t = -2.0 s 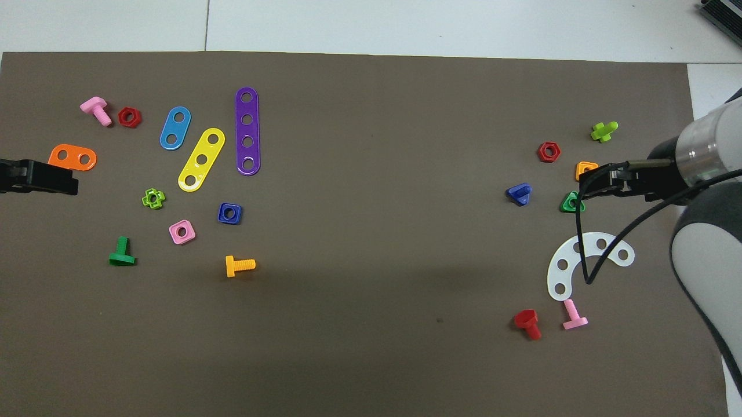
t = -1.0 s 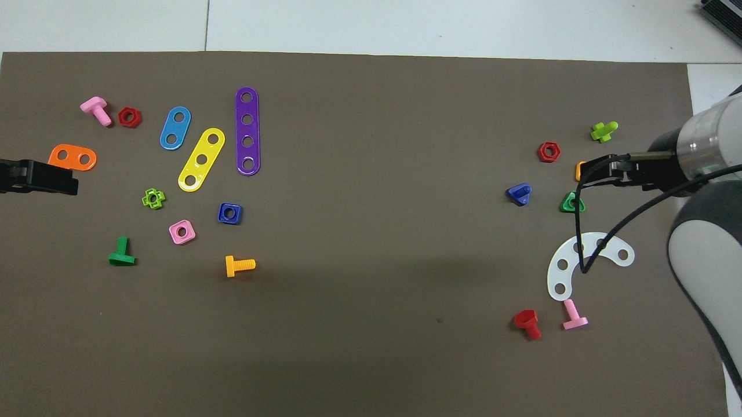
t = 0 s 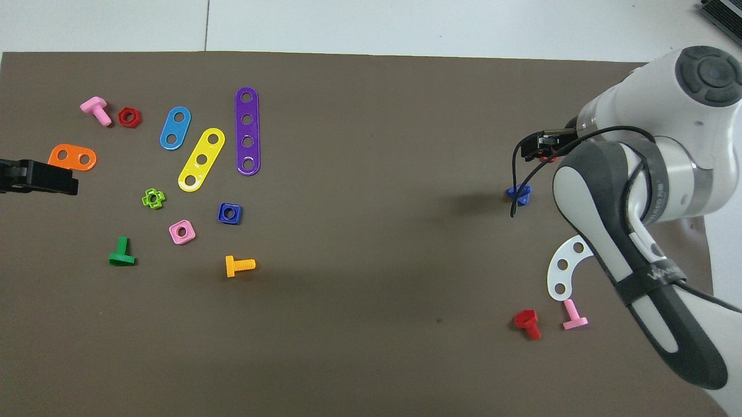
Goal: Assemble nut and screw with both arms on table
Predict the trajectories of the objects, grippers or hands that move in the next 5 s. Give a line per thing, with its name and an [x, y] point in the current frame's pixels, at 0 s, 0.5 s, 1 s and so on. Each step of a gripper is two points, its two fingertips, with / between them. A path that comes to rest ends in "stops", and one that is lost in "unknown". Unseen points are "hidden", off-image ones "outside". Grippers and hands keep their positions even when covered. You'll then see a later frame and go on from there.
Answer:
blue triangular-head screw: [519, 193] [519, 193] [519, 193] [521, 193] [501, 194] [451, 207] hidden hidden hidden [364, 247] [364, 247]
robot's left gripper: [68, 185]/[0, 184] [68, 186]/[1, 184] [77, 199]/[12, 197] [157, 204]/[101, 198] [216, 186]/[170, 182] [223, 188]/[182, 182] [229, 186]/[191, 180] [235, 187]/[199, 187] [241, 197]/[208, 198] [239, 201]/[211, 198] [236, 201]/[217, 200]
robot's right gripper: [570, 159]/[527, 159] [548, 177]/[511, 177] [540, 189]/[509, 191] [530, 191]/[520, 193] [522, 183]/[514, 184] [459, 199]/[450, 197] [397, 230]/[389, 227] [378, 242]/[370, 239] [410, 223]/[374, 208] [517, 193]/[470, 181] [638, 184]/[586, 176]

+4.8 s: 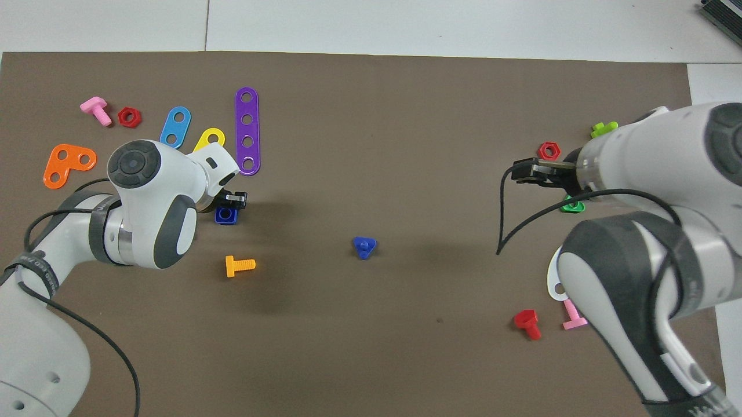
blue square nut: [227, 213] [228, 214] [289, 219] [328, 221] hidden hidden hidden [369, 249] [369, 248] [366, 246] [365, 242]
robot's left gripper: [236, 201]/[217, 199] [239, 200]/[221, 198] [286, 188]/[266, 188] [348, 214]/[328, 217] [367, 231]/[347, 235] [371, 236]/[351, 241] [373, 234]/[354, 239] [374, 231]/[355, 237] [373, 230]/[354, 235] [368, 225]/[349, 231] [368, 216]/[349, 222]
robot's right gripper: [592, 186]/[542, 177] [674, 180]/[616, 172] [677, 188]/[617, 185] [666, 200]/[606, 199] [660, 200]/[601, 200] stops

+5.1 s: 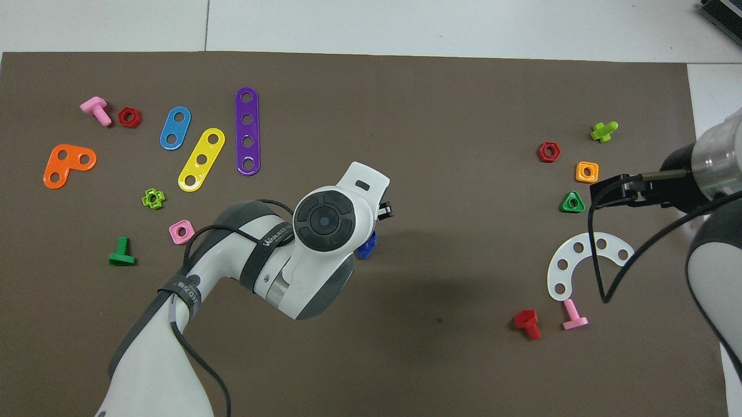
robot's left gripper: [369, 215]/[350, 221] [367, 219]/[348, 225] [368, 225]/[349, 231] [370, 222]/[351, 227] [370, 232]/[351, 237] [371, 231]/[354, 235] [367, 229]/[367, 229] [353, 188]/[334, 194] [265, 171]/[229, 177] [166, 173]/[109, 174] [126, 181]/[64, 181]

